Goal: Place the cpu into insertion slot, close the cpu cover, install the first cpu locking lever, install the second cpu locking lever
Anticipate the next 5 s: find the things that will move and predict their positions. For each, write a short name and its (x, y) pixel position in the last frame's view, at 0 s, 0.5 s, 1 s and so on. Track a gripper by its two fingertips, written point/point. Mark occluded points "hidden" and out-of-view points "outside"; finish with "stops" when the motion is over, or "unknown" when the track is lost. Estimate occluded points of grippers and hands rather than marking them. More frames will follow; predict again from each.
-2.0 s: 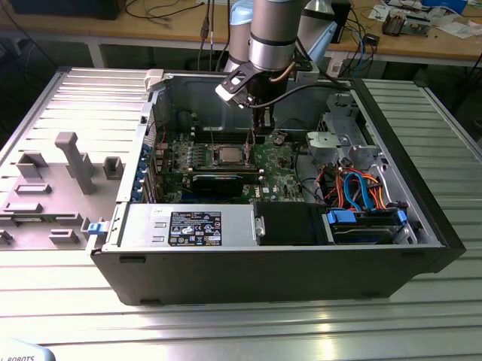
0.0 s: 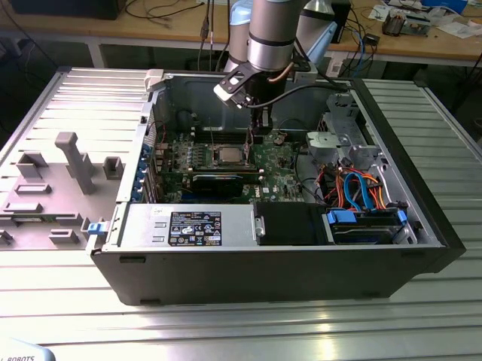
metal CPU socket cover: (249, 144) (248, 144) (248, 144) (247, 144) (244, 145) (240, 148) (236, 150) (233, 152) stops
gripper: (256, 142)/(256, 142) (256, 142)/(256, 142) (255, 142)/(255, 142) (254, 142)/(254, 142) (253, 142)/(253, 142) (253, 143)/(253, 142) (253, 143)/(253, 142) (250, 143)/(250, 142) (246, 143)/(246, 143) stops

